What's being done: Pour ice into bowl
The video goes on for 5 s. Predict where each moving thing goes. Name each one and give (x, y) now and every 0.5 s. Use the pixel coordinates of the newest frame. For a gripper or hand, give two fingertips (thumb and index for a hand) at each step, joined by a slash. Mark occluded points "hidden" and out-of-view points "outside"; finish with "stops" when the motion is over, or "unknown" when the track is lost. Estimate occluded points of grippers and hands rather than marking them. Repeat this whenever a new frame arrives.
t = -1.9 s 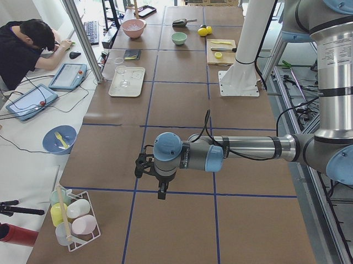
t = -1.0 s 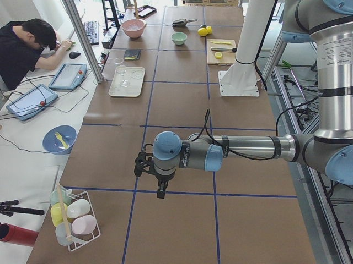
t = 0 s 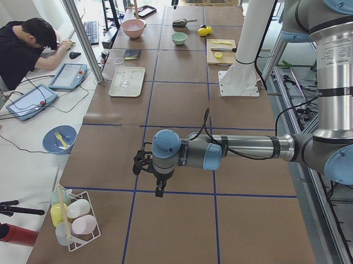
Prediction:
green bowl: (179, 38) (179, 38) (179, 38) (179, 38) (178, 41) (174, 52) (169, 62) (171, 75) (172, 88) (173, 98) (173, 98)
robot's right gripper: (175, 6)/(173, 2) (178, 20)/(174, 16) (178, 30)/(174, 26) (178, 34)/(175, 31) (175, 34)/(175, 34) (169, 40)/(169, 40) (167, 55)/(167, 55) (170, 74)/(170, 74) (171, 88)/(171, 88) (171, 90)/(171, 86) (157, 70)/(157, 64)

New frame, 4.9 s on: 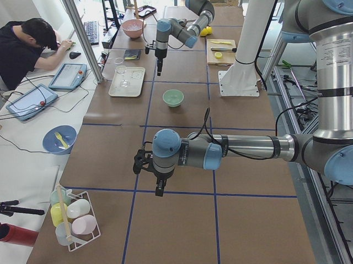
robot's left gripper: (160, 192)/(165, 172) (157, 187)/(162, 168) (146, 179)/(156, 161) (135, 159)/(150, 146) (142, 147)/(154, 134) (159, 148)/(167, 133) (165, 147)/(172, 133) (171, 149)/(175, 135) (171, 151)/(173, 138) (169, 154)/(171, 141) (166, 155)/(167, 142)
robot's right gripper: (160, 76)/(160, 69) (150, 44)/(148, 38) (154, 11)/(150, 7) (167, 1)/outside (172, 2)/outside (174, 2)/outside stops

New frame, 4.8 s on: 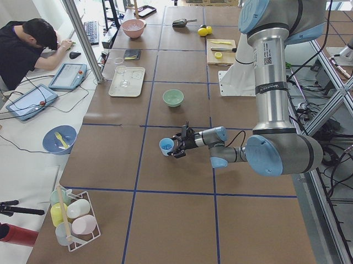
light blue cup: (167, 147) (165, 147) (164, 146) (164, 140) (165, 123) (163, 112) (161, 104) (162, 101) (163, 99) (165, 97) (166, 96)
robot's left gripper: (168, 154)/(169, 141) (164, 156)/(165, 143) (162, 155)/(163, 142) (160, 150)/(162, 140) (160, 131)/(163, 122) (158, 113)/(163, 108) (154, 106)/(159, 105) (154, 101)/(159, 104) (156, 97)/(161, 104) (160, 93)/(164, 101) (162, 90)/(165, 99)

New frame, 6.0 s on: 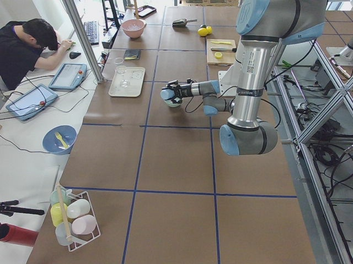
light blue cup: (167, 94) (168, 90) (168, 87) (169, 83) (173, 76) (173, 78) (171, 85) (169, 92) (166, 105) (163, 123) (160, 140)
hand on the left: (57, 45)/(60, 42) (57, 45)/(60, 42) (57, 45)/(60, 42) (57, 45)/(60, 42) (57, 45)/(60, 42) (57, 45)/(60, 42) (57, 45)/(60, 42) (57, 45)/(60, 42) (54, 45)/(55, 43) (49, 44)/(48, 44) (44, 43)/(40, 44)
robot's left gripper: (162, 90)/(165, 99) (162, 88)/(165, 98) (163, 84)/(165, 94) (163, 82)/(166, 88) (166, 82)/(171, 80) (168, 74)/(172, 67) (168, 79)/(172, 71) (167, 91)/(171, 82) (158, 117)/(162, 108) (154, 142)/(156, 132) (155, 153)/(157, 143)

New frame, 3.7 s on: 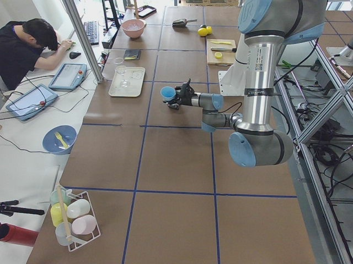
light blue cup: (168, 94) (165, 112) (162, 129) (159, 147) (160, 147) (162, 146) (163, 147) stops
hand on the left: (57, 45)/(60, 42) (52, 44)/(52, 43) (47, 44)/(45, 44) (42, 43)/(37, 45) (43, 43)/(38, 45) (43, 44)/(38, 46) stops
robot's left gripper: (164, 100)/(167, 91) (156, 127)/(159, 117) (155, 148)/(156, 138) (155, 155)/(156, 144) (155, 155)/(156, 145) (158, 154)/(159, 144) (160, 156)/(162, 142) (161, 150)/(164, 137) (151, 142)/(157, 130) (136, 143)/(146, 133) (130, 163)/(141, 150)

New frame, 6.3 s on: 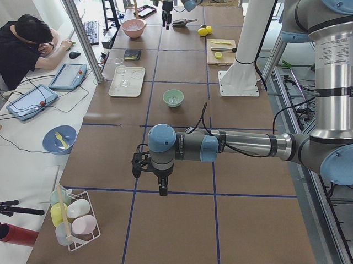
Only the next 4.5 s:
green bowl: (173, 98) (173, 98) (173, 98) (173, 98) (173, 98) (172, 92) (169, 74) (167, 56) (170, 46) (178, 38)
robot's right gripper: (168, 26)/(164, 24) (172, 49)/(169, 45) (171, 73)/(171, 67) (171, 88)/(171, 82) (174, 90)/(174, 87) (173, 90)/(173, 89) (165, 78)/(165, 78) (162, 51)/(162, 51) (169, 34)/(169, 34) (176, 32)/(175, 32)

